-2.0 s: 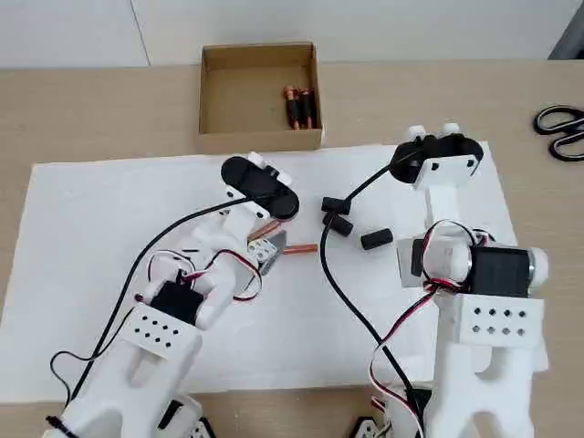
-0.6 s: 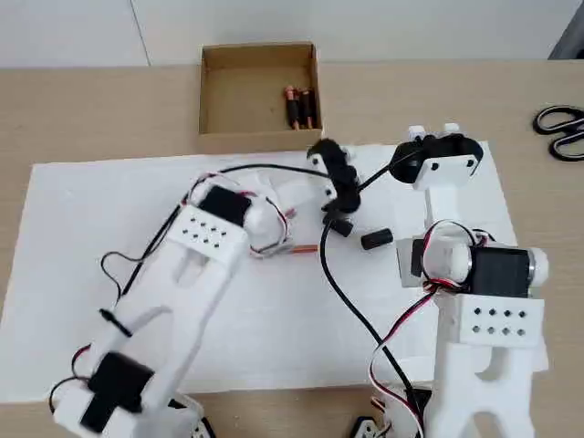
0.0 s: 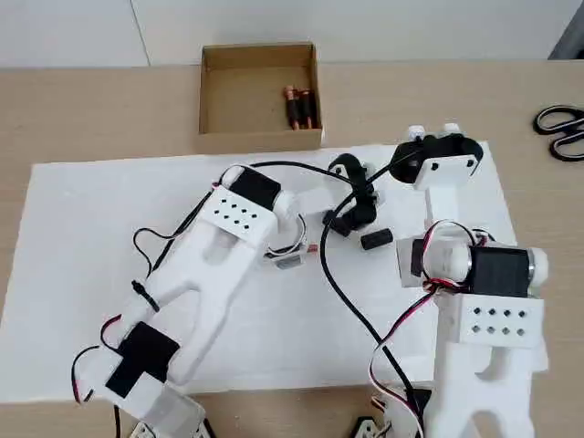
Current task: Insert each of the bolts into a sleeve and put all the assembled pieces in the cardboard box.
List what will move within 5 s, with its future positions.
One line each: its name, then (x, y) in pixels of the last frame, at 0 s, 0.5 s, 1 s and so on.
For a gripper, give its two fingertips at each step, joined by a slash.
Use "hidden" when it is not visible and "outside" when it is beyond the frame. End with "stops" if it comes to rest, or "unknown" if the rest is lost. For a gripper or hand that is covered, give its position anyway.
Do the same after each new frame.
copper bolt: (286, 251) (286, 252) (283, 245) (279, 238) (271, 240) (259, 249) (259, 262) (258, 275) (258, 282) stops
left gripper: (280, 235)/(292, 260) (281, 239)/(289, 262) (280, 237)/(285, 256) (276, 232)/(277, 246) (266, 233)/(263, 244) (258, 237)/(255, 249) (261, 233)/(257, 245) (263, 228)/(260, 242) (257, 212)/(259, 224) (240, 189)/(258, 189) (230, 190)/(255, 182)

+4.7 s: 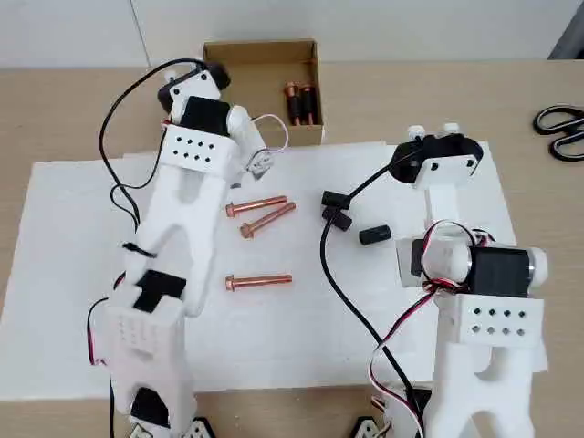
copper bolt: (258, 282) (258, 282) (258, 282) (258, 282) (258, 282) (258, 282) (258, 282) (258, 282) (255, 283) (247, 284) (227, 273)
left gripper: (233, 180)/(257, 175) (227, 196)/(254, 187) (219, 250)/(245, 233) (233, 287)/(253, 266) (234, 289)/(252, 270) (238, 290)/(255, 271) (240, 291)/(255, 273) (242, 291)/(255, 275) (242, 287)/(253, 275) (237, 278)/(247, 272) (221, 262)/(231, 262)
right gripper: (415, 248)/(428, 248) (411, 248)/(423, 248) (422, 248)/(435, 248) stops

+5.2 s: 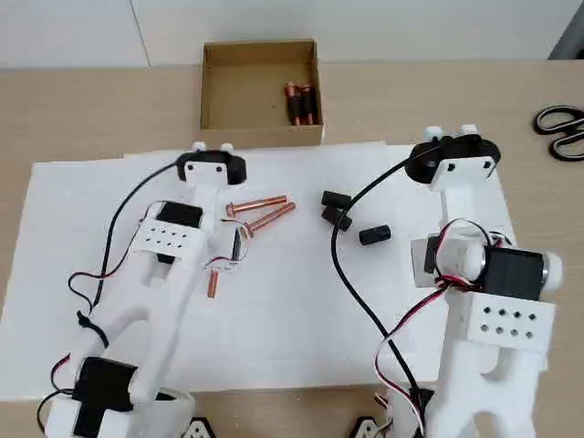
copper bolt: (215, 266) (214, 267) (213, 268) (213, 268) (207, 261) (186, 248) (171, 247) (165, 250) (160, 253) (155, 257) (153, 257)
left gripper: (212, 254)/(222, 255) (210, 255)/(220, 257) (209, 256)/(219, 258) (210, 256)/(220, 258) (204, 249)/(214, 251) (182, 236)/(192, 238) (165, 235)/(176, 236) (160, 238)/(171, 238) (156, 241)/(166, 242) (151, 245)/(162, 246) (150, 245)/(160, 246)
right gripper: (427, 248)/(440, 248) (427, 248)/(440, 248) (427, 248)/(440, 248) (427, 249)/(439, 249) (422, 245)/(435, 244) (410, 226)/(423, 220) (405, 208)/(420, 198) (393, 213)/(411, 205) (378, 220)/(399, 218) (363, 228)/(388, 230) (366, 223)/(385, 241)

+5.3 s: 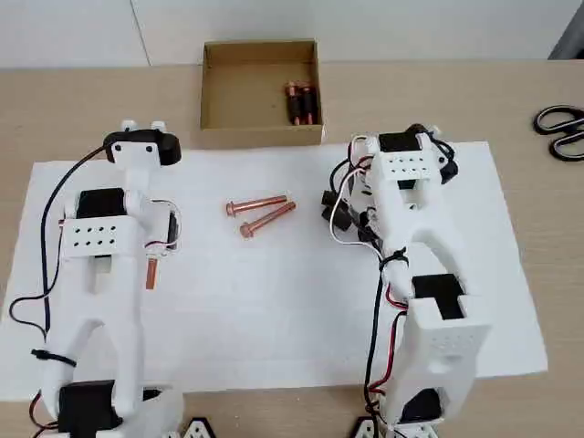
copper bolt: (153, 257) (153, 258) (153, 258) (153, 258) (153, 258) (163, 236) (172, 218) (179, 212) (200, 193) (240, 174) (301, 168)
black sleeve: (375, 235) (376, 235) (377, 234) (378, 233) (379, 231) (378, 187) (376, 157) (374, 188) (371, 215) (356, 228) (339, 240)
left gripper: (150, 245)/(160, 246) (150, 246)/(160, 247) (150, 246)/(160, 247) (150, 246)/(160, 247) (150, 246)/(160, 247) (160, 224)/(170, 225) (168, 206)/(178, 206) (173, 200)/(184, 199) (193, 180)/(204, 179) (234, 161)/(245, 161) (295, 155)/(308, 157)
right gripper: (369, 224)/(384, 245) (371, 226)/(383, 244) (372, 226)/(383, 243) (374, 225)/(383, 241) (373, 224)/(384, 239) (369, 186)/(386, 192) (365, 162)/(387, 161) (363, 193)/(386, 192) (359, 220)/(383, 219) (343, 230)/(368, 227) (326, 243)/(350, 238)

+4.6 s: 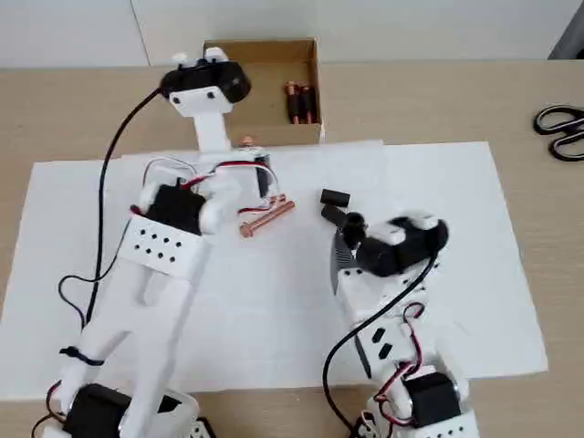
copper bolt: (248, 171) (314, 167) (316, 175) (320, 182) (325, 185) (331, 193) (332, 201) (333, 212) (332, 222) hidden (353, 206)
black sleeve: (353, 231) (335, 243) (335, 243) (335, 243) (335, 243) (334, 243) (335, 243) (335, 243) (335, 243) (340, 242) (353, 210)
left gripper: (242, 157)/(254, 157) (308, 155)/(321, 157) (310, 163)/(323, 166) (314, 170)/(328, 173) (320, 174)/(333, 176) (326, 182)/(339, 184) (327, 190)/(341, 193) (327, 201)/(341, 204) (322, 208)/(347, 213) (297, 187)/(363, 199) (241, 183)/(305, 182)
right gripper: (340, 232)/(365, 228) (322, 245)/(347, 240) (322, 245)/(347, 240) (322, 245)/(347, 240) (322, 245)/(347, 240) (322, 245)/(346, 240) (322, 245)/(346, 240) (322, 245)/(347, 240) (322, 246)/(347, 240) (327, 243)/(352, 238) (341, 210)/(365, 206)

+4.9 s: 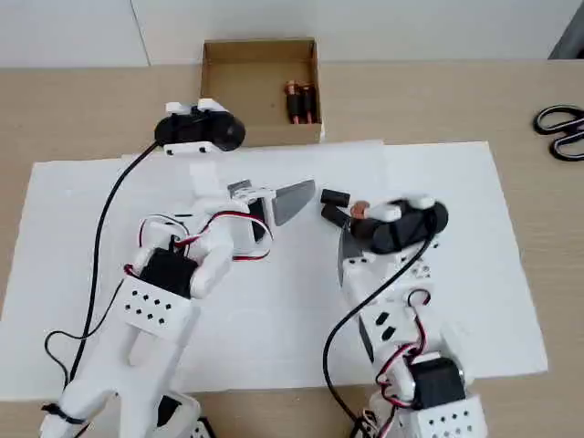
copper bolt: (358, 228) (336, 116) (297, 74) hidden hidden hidden hidden (261, 104) stops
black sleeve: (358, 233) (336, 119) (297, 77) hidden hidden hidden hidden (265, 112) stops
left gripper: (249, 181)/(314, 181) (211, 190)/(271, 186) (187, 195)/(245, 187) (182, 195)/(240, 186) (182, 195)/(240, 186) (188, 196)/(247, 189) (204, 199)/(264, 195) (219, 201)/(281, 202) (227, 200)/(283, 211) (234, 198)/(281, 221) (244, 199)/(288, 224)
right gripper: (345, 232)/(370, 228) (326, 122)/(347, 118) (288, 80)/(306, 76) (266, 78)/(294, 72) (263, 73)/(307, 63) (278, 71)/(330, 60) (317, 72)/(366, 63) (356, 73)/(403, 67) (372, 128)/(417, 121) (383, 198)/(424, 188) (388, 239)/(429, 228)

